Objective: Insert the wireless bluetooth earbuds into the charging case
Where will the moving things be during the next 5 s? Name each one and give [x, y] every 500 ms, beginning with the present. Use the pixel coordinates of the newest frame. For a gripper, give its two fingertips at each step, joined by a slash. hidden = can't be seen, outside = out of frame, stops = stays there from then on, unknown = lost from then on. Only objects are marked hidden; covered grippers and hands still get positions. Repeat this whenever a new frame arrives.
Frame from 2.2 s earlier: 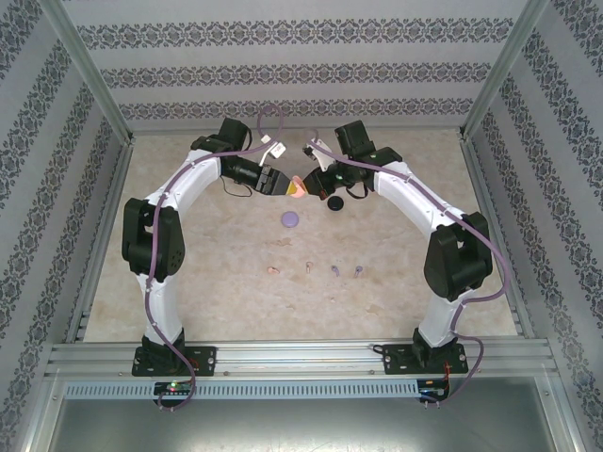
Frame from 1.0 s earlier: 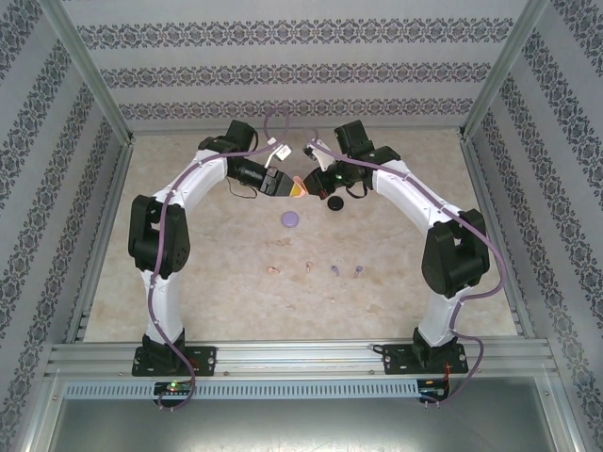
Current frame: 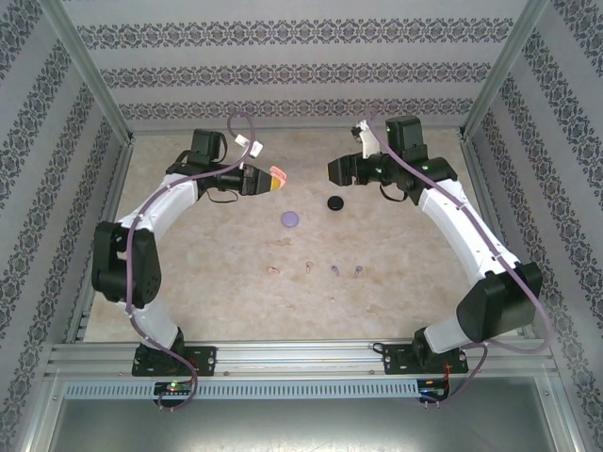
pink charging case: [278, 177] [260, 170] [241, 163] [232, 142] [229, 133] stops
robot's left gripper: [277, 183]/[279, 184] [253, 168]/[256, 171] [240, 169]/[244, 171] [235, 146]/[240, 149] [233, 135]/[238, 138] stops
robot's right gripper: [327, 170]/[344, 166] [309, 219]/[329, 218] [288, 239]/[307, 235] [275, 256]/[293, 249] [269, 271]/[284, 261] [272, 272]/[281, 265] [277, 267]/[286, 262] [279, 263]/[292, 260] stops

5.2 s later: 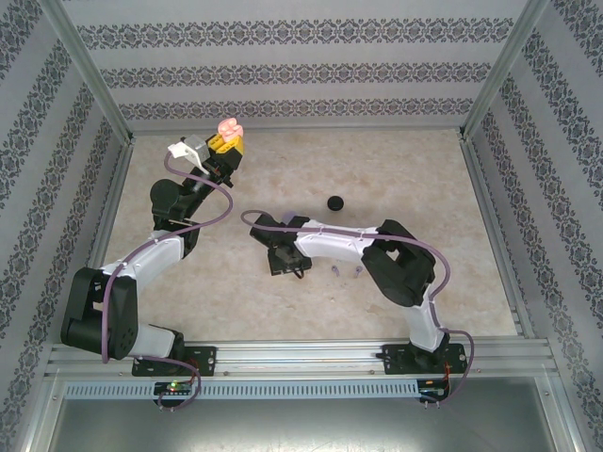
pink charging case: [230, 130] [229, 130] [228, 130] [227, 129] [226, 130] [227, 133] [241, 144] [265, 162] [278, 169] [283, 170] [288, 170]
robot's left gripper: [234, 134]/[238, 137] [234, 134]/[238, 136] [233, 133]/[237, 136] [231, 133]/[235, 136] [230, 134]/[235, 137] [231, 135]/[235, 138] [231, 139]/[235, 142] [256, 157]/[259, 161] [288, 177]/[291, 182] stops
robot's right gripper: [281, 268]/[298, 264] [273, 257]/[291, 256] [277, 264]/[290, 264] [275, 263]/[287, 263] [277, 265]/[286, 265] [281, 265]/[285, 265] [290, 251]/[293, 251] [320, 173]/[325, 173] [309, 148]/[313, 147] [302, 161]/[306, 159] [289, 166]/[292, 164]

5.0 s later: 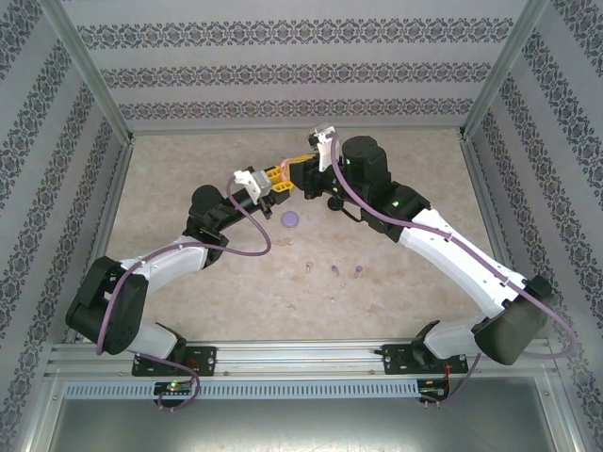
pink charging case: [288, 170] [288, 170] [288, 171] [289, 171] [289, 169] [281, 164] [269, 161] [262, 162] stops
pink earbud: hidden hidden hidden hidden [287, 169] [279, 167] [268, 166] [260, 166] stops
robot's left gripper: [291, 173]/[295, 178] [292, 173]/[295, 178] [292, 174]/[295, 179] [292, 175]/[295, 180] [292, 173]/[295, 178] [283, 167]/[287, 172] [270, 166]/[274, 170] [263, 165]/[268, 169] stops
robot's right gripper: [289, 166]/[292, 164] [289, 164]/[293, 162] [288, 166]/[290, 165] [285, 171]/[288, 169] [284, 172]/[304, 162] [325, 177]/[344, 180] [305, 248]/[321, 250] [303, 261]/[316, 262] [304, 262]/[315, 263] [306, 263]/[315, 264] [310, 260]/[316, 261]

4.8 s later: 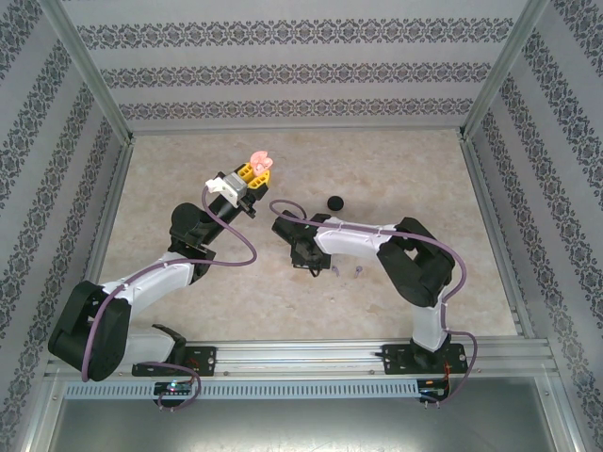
pink charging case: [261, 163] [261, 164] [266, 165] [276, 168] [279, 166] [280, 164] [280, 165] [281, 166] [280, 165] [282, 165] [290, 175]
pink earbud: [259, 168] [259, 169] [264, 169] [274, 171] [277, 170] [278, 168] [278, 168] [279, 169] hidden [281, 169] hidden
pink earbud: [308, 267] hidden hidden hidden hidden hidden hidden hidden hidden [289, 167] hidden
robot's left gripper: [262, 166]/[267, 170] [261, 165]/[265, 169] [267, 170]/[271, 175] [279, 171]/[282, 176] [281, 169]/[285, 174] [282, 167]/[286, 172] [283, 168]/[287, 173] [284, 168]/[287, 173] [284, 168]/[287, 173] [284, 167]/[287, 172] [294, 183]/[297, 188]
robot's right gripper: [308, 263]/[314, 263] [312, 238]/[318, 239] [327, 175]/[333, 176] [307, 150]/[313, 150] [291, 150]/[297, 150] [288, 149]/[294, 149] [284, 153]/[289, 153] [285, 155]/[290, 155] [283, 160]/[290, 159] [310, 138]/[333, 140] [291, 142]/[295, 143]

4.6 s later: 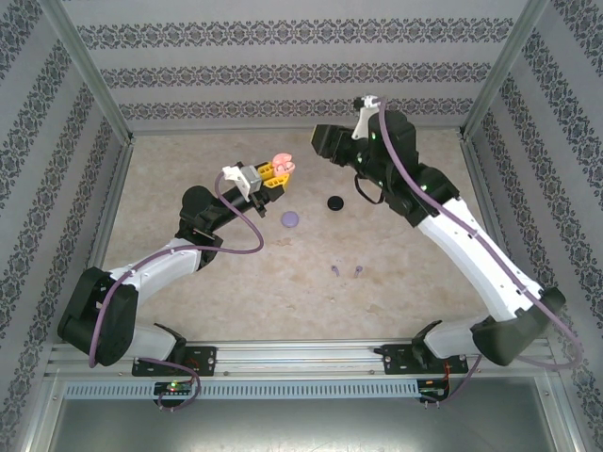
pink charging case: [283, 165] [292, 177] [300, 187] hidden hidden hidden [313, 201] hidden hidden hidden hidden
robot's left gripper: [285, 169]/[288, 174] [296, 185]/[298, 190] [301, 185]/[303, 189] [310, 174]/[314, 176] [318, 196]/[321, 195] [310, 204]/[319, 201] [295, 196]/[307, 192] [245, 164]/[261, 159] [201, 166]/[230, 155] [180, 176]/[201, 155] [184, 176]/[205, 156]
robot's right gripper: [317, 131]/[335, 134] [288, 152]/[290, 152] [316, 170]/[324, 171] [346, 197]/[365, 203] [348, 198]/[368, 205] [347, 198]/[368, 205] [346, 194]/[369, 202] [309, 203]/[333, 208] [284, 203]/[307, 207] [277, 207]/[300, 209] [281, 215]/[302, 216]

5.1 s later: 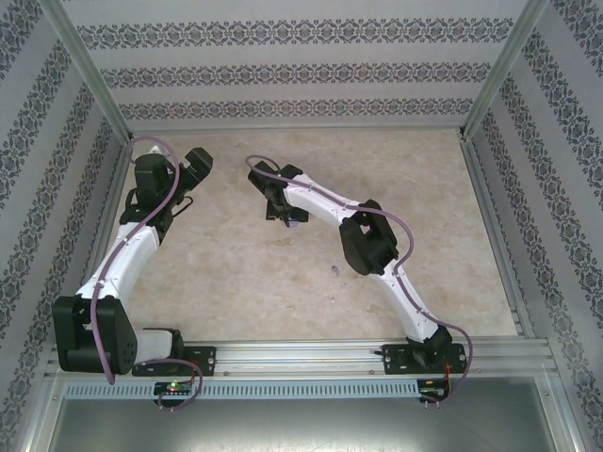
purple charging case: [289, 219] [289, 219] [289, 219] [290, 219] [303, 211] hidden [309, 183] [305, 183] [305, 182] [304, 182] [292, 176]
robot's left gripper: [184, 176]/[205, 156] [187, 176]/[208, 157] [192, 178]/[212, 158] [194, 181]/[214, 162] [220, 199]/[239, 186] [268, 201]/[282, 198] [293, 190]/[301, 189] [298, 183]/[304, 183] [302, 183]/[306, 183] [304, 182]/[305, 182] [287, 173]/[288, 174]
robot's right gripper: [281, 215]/[301, 217] [281, 219]/[300, 220] [281, 219]/[301, 220] [283, 218]/[295, 218] [296, 213]/[308, 215] [311, 175]/[321, 184] [305, 174]/[312, 185] [302, 175]/[309, 186] [302, 174]/[309, 186] [299, 164]/[313, 185] [323, 161]/[341, 172]

